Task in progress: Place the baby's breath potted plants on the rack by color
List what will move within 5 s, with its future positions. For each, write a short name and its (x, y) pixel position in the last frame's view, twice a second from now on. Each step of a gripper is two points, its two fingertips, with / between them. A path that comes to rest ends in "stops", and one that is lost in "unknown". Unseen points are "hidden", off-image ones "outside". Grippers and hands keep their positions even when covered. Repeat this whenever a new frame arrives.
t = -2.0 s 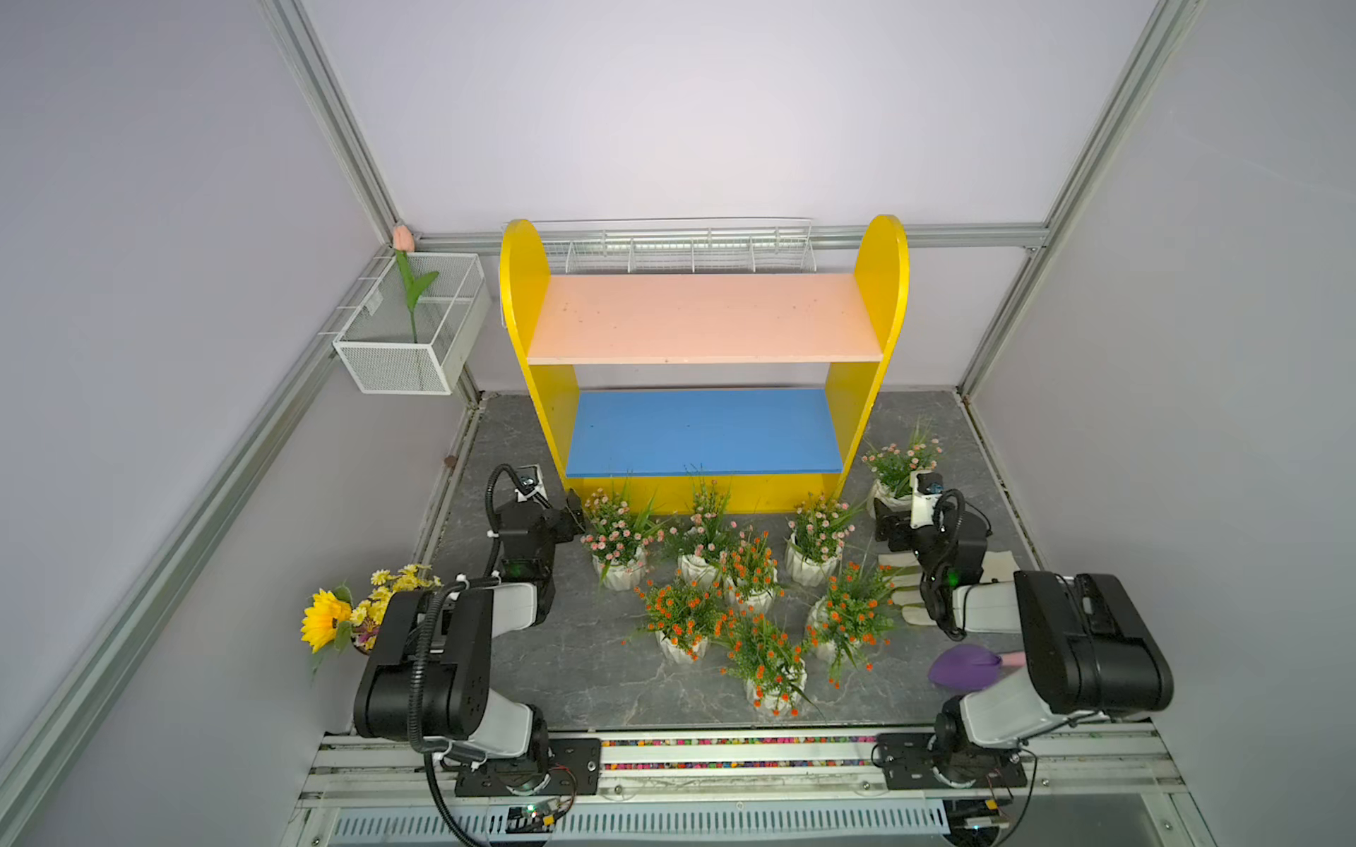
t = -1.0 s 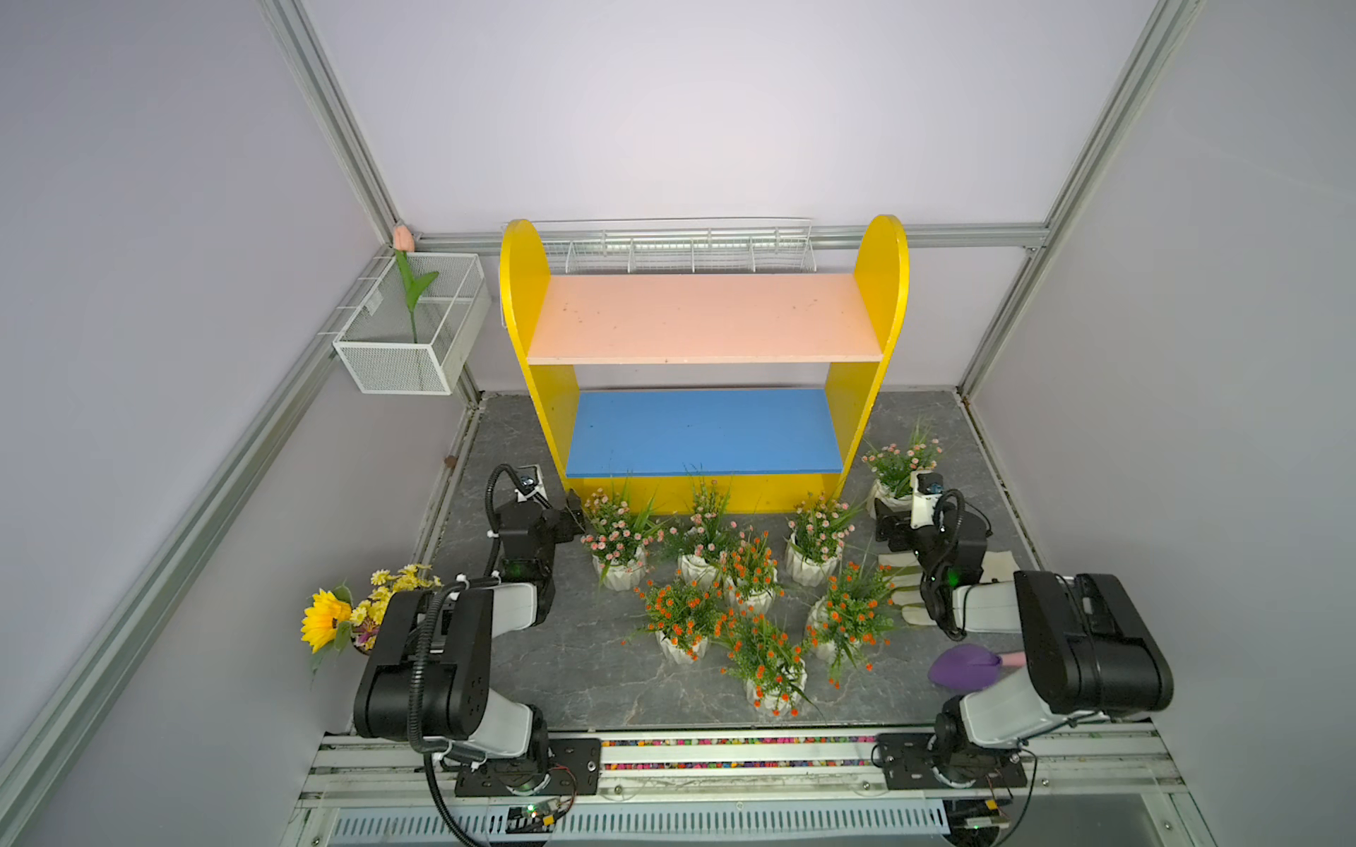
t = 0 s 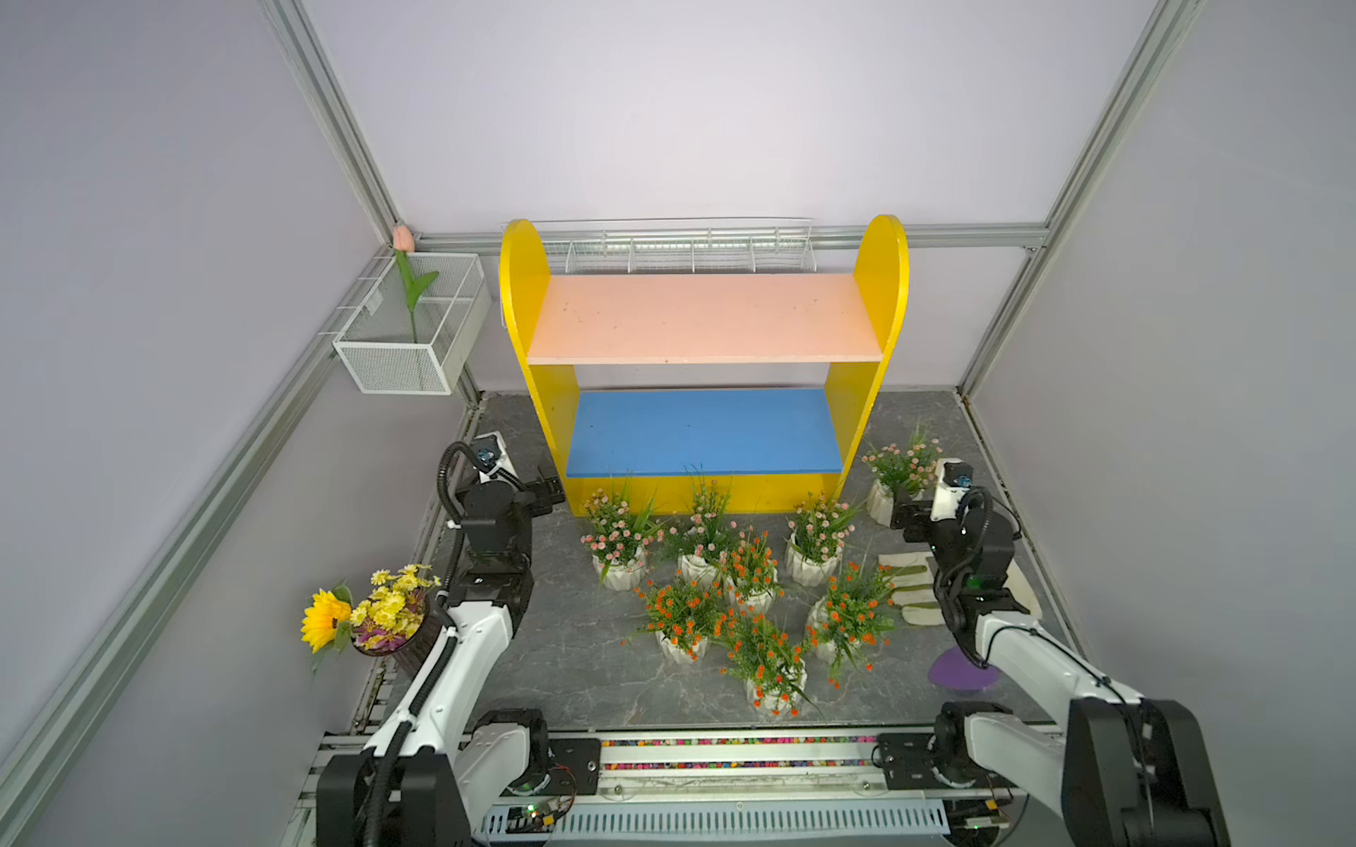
orange-flowered plant in white pot: (850, 616) (850, 616) (850, 616) (850, 616) (850, 616) (850, 616) (847, 616) (843, 616) (844, 616) (850, 608) (866, 569)
robot's left gripper: (484, 470)/(543, 456) (513, 470)/(573, 464) (531, 464)/(589, 467) (529, 470)/(586, 475) (535, 472)/(591, 477) (545, 466)/(599, 468) (554, 468)/(606, 470) (558, 468)/(610, 470) (558, 466)/(609, 469) (568, 467)/(617, 471) (649, 473)/(696, 499)
robot's right gripper: (896, 482)/(945, 482) (908, 484)/(964, 498) (913, 582)/(951, 602) (917, 622)/(950, 641) (918, 621)/(945, 640) (886, 614)/(905, 626) (866, 614)/(885, 621) (859, 620)/(876, 623) (858, 619)/(868, 620) (868, 620)/(874, 621) (896, 564)/(902, 564)

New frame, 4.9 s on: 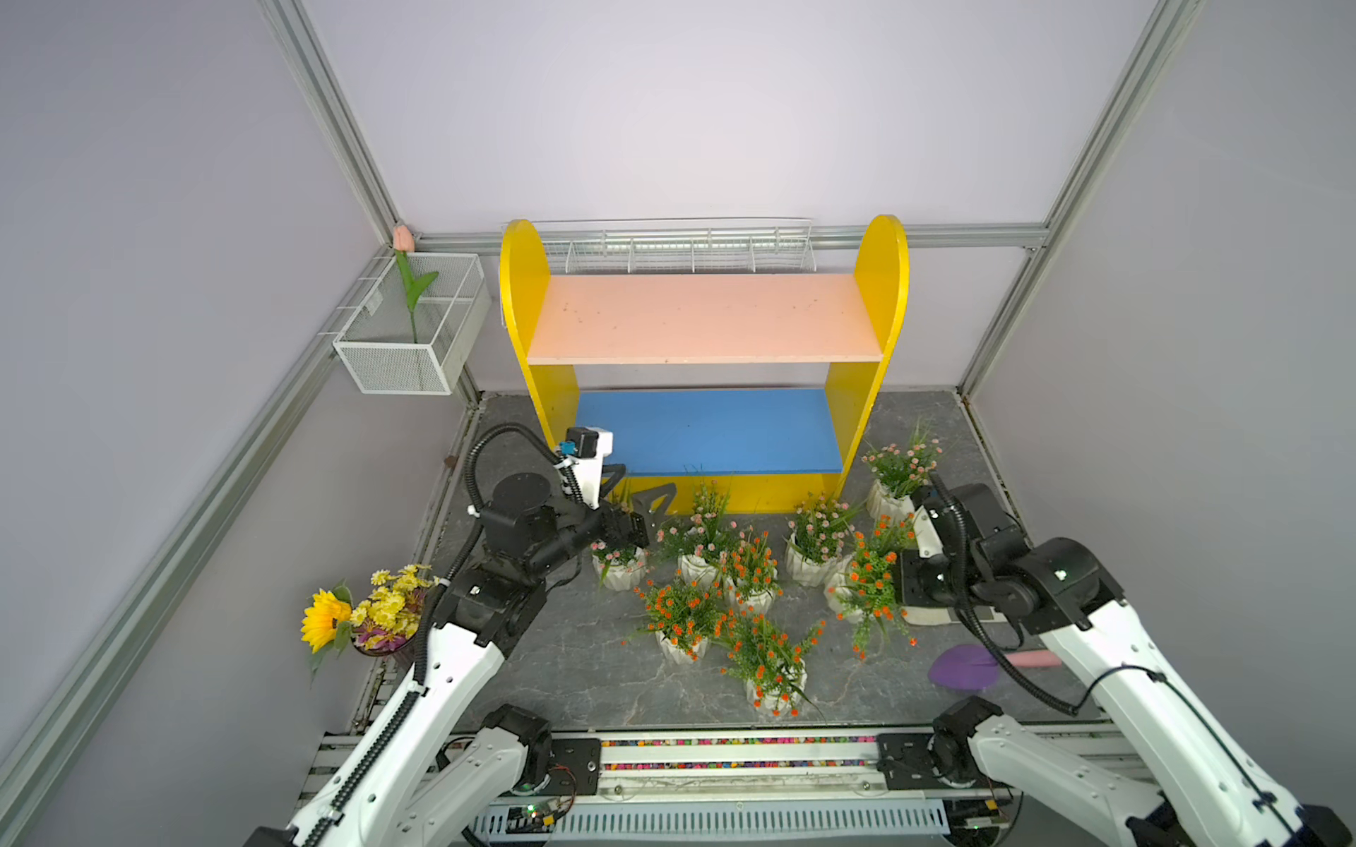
orange-flowered plant in white pot: (871, 576) (845, 539) (822, 515) (805, 516) (800, 519) (799, 522) (798, 526) (796, 530) (791, 523) (766, 445) (723, 367)
robot's left gripper: (628, 469)/(675, 489) (700, 487)/(744, 531) (729, 491)/(769, 542) (768, 501)/(802, 558) (782, 498)/(816, 555) (780, 508)/(811, 566) (781, 511)/(809, 562) (780, 515)/(807, 564) (766, 513)/(797, 557) (736, 430)/(784, 469) (682, 361)/(740, 388)
robot's right gripper: (892, 576)/(898, 576) (867, 526)/(872, 525) (835, 511)/(841, 510) (815, 512)/(820, 511) (807, 518)/(812, 516) (807, 519)/(812, 517) (803, 523)/(807, 522) (799, 516)/(807, 514) (827, 496)/(843, 495) (862, 506)/(883, 506) (861, 525)/(881, 526)

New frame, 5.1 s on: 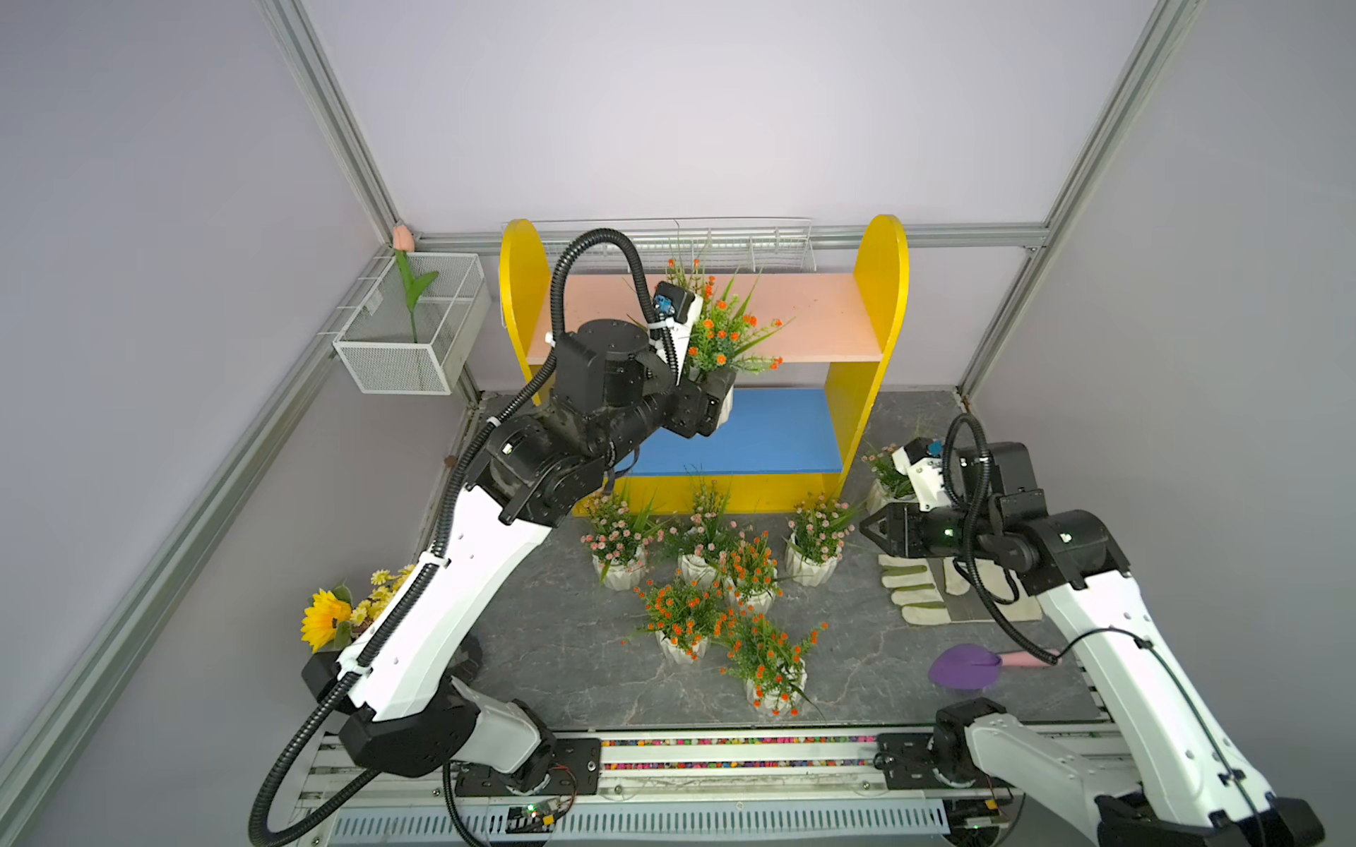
orange-flowered plant in white pot: (714, 352) (669, 286) (633, 267) (602, 265) (585, 264) stops
robot's left gripper: (671, 348)/(730, 373) (633, 290)/(697, 304) (587, 277)/(648, 282) (561, 280)/(622, 280) (544, 282)/(604, 279) (546, 275)/(604, 270) (545, 273)/(613, 267) (541, 268)/(613, 262) (562, 318)/(637, 320) (617, 402)/(678, 413) (659, 469)/(707, 486)
robot's right gripper: (862, 527)/(882, 527) (861, 535)/(881, 535) (863, 536)/(882, 535) (862, 535)/(882, 534) (861, 535)/(882, 535) (858, 537)/(884, 536) (854, 540)/(887, 540) (853, 542)/(889, 541) (860, 550)/(894, 552) (844, 585)/(869, 586) (815, 646)/(836, 642)

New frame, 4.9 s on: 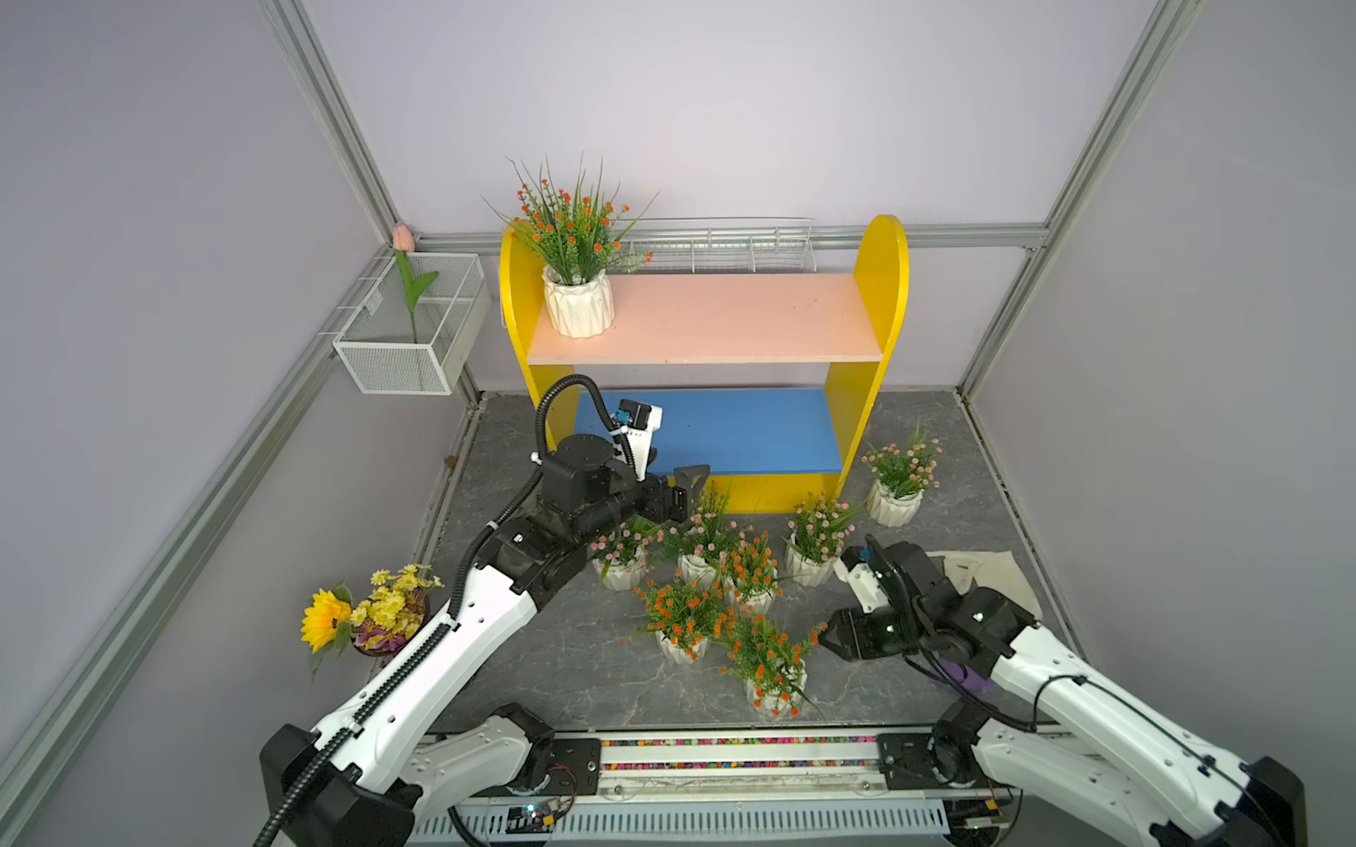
orange-flowered plant in white pot: (771, 663) (771, 663) (771, 663) (773, 657) (781, 650) (782, 650) (780, 650) (782, 651) (798, 634) (814, 588) (821, 560)
robot's left gripper: (657, 455)/(707, 472) (657, 486)/(704, 502) (662, 494)/(707, 508) (661, 494)/(706, 508) (660, 490)/(705, 507) (659, 486)/(705, 505) (659, 486)/(705, 505) (657, 486)/(703, 505) (664, 485)/(710, 509) (724, 509)/(767, 558) (772, 530)/(808, 591)
robot's right gripper: (819, 639)/(842, 636) (802, 651)/(821, 647) (792, 659)/(809, 654) (795, 656)/(804, 653) (816, 623)/(823, 621) (820, 644)/(835, 639) (804, 655)/(818, 650) (803, 652)/(811, 649) (828, 632)/(833, 630) (856, 579)/(863, 577) (846, 561)/(852, 559)

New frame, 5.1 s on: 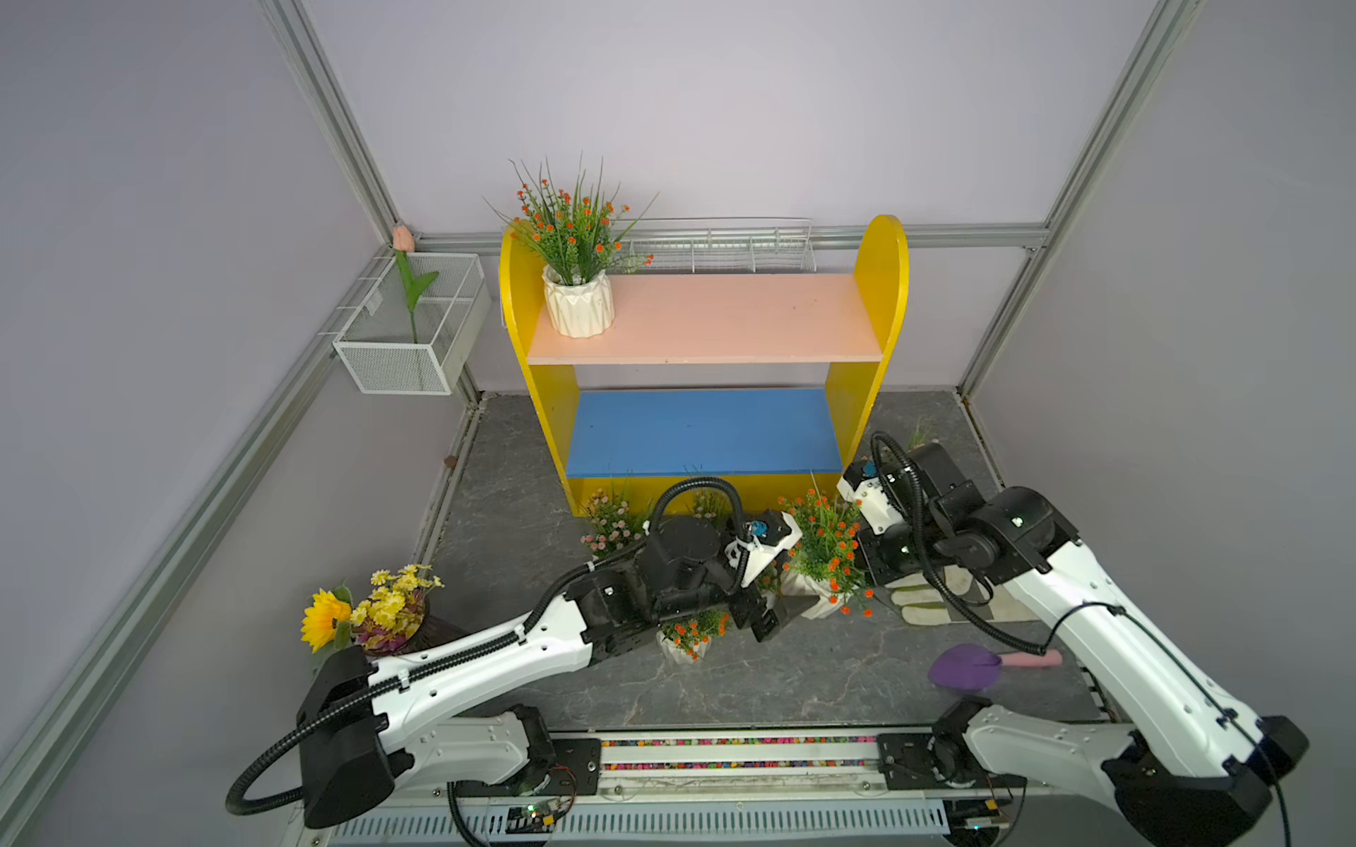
orange-flowered plant in white pot: (820, 559) (820, 559) (820, 559) (820, 561) (822, 569) (819, 576) (816, 563) (803, 499) (761, 388) (715, 316) (685, 286)
robot's left gripper: (781, 538)/(815, 600) (805, 540)/(838, 602) (817, 540)/(849, 601) (821, 543)/(851, 601) (823, 550)/(850, 603) (821, 558)/(846, 611) (808, 551)/(837, 601) (768, 461)/(813, 501) (728, 361)/(785, 392) (685, 312)/(745, 331) (661, 284)/(722, 294)
robot's right gripper: (845, 560)/(852, 558) (841, 561)/(847, 559) (840, 561)/(845, 559) (841, 562)/(846, 560) (843, 562)/(848, 561) (839, 560)/(848, 558) (861, 537)/(875, 534) (884, 554)/(902, 552) stops

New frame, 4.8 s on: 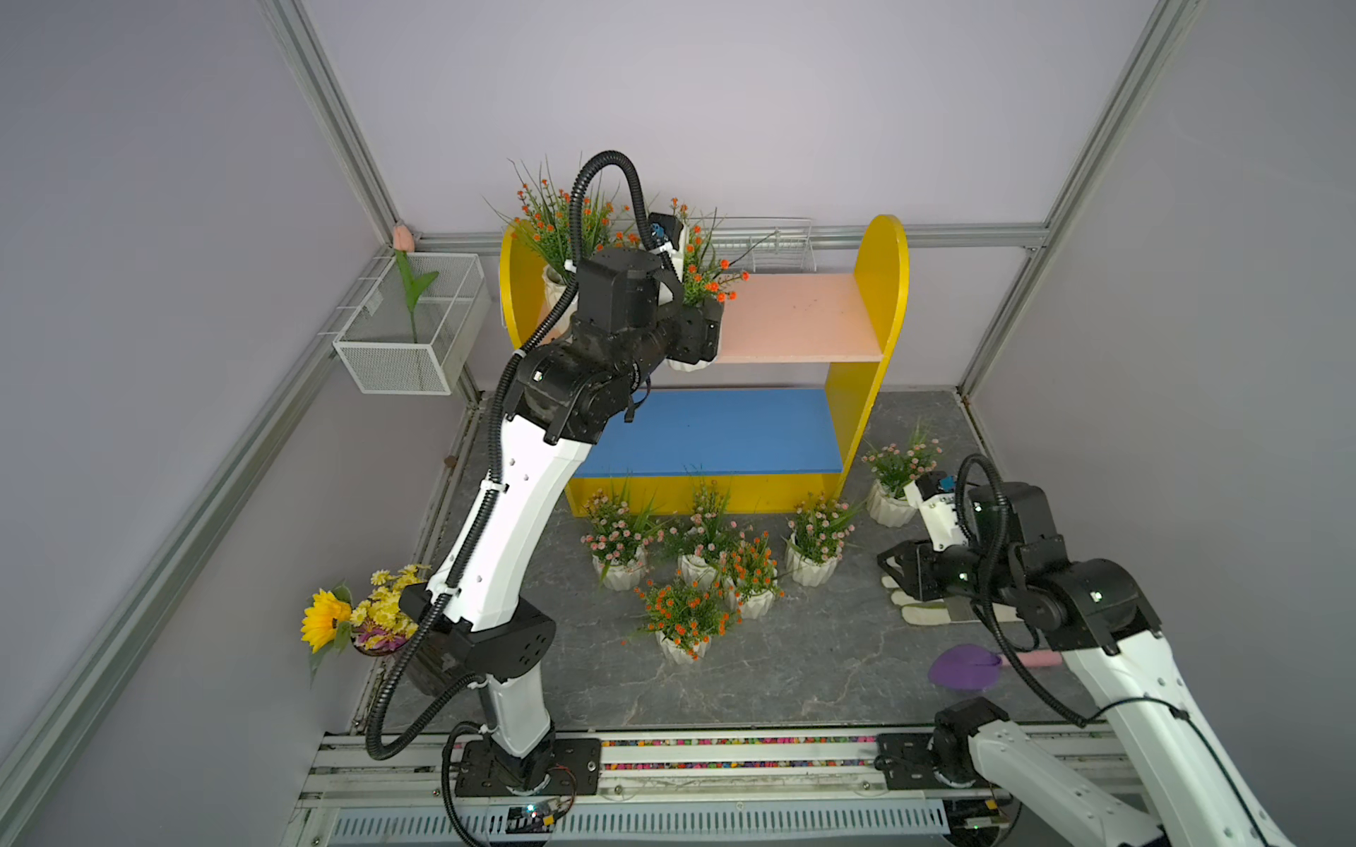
orange-flowered plant in white pot: (689, 290) (681, 280) (673, 271) stops
robot's left gripper: (662, 293)/(722, 306) (653, 280)/(712, 287) (641, 272)/(700, 277) (641, 272)/(700, 276) (637, 270)/(701, 273) (637, 265)/(707, 268) (643, 281)/(715, 287) (634, 302)/(707, 310) (636, 406)/(700, 423) (654, 455)/(712, 478) (655, 458)/(712, 482)
robot's right gripper: (879, 559)/(896, 557) (879, 559)/(896, 557) (878, 559)/(896, 557) (877, 561)/(895, 558) (876, 562)/(895, 559) (876, 562)/(896, 559) (875, 562)/(895, 559) (872, 561)/(892, 558) (822, 607)/(839, 602) (797, 603)/(813, 600) (778, 580)/(792, 577)

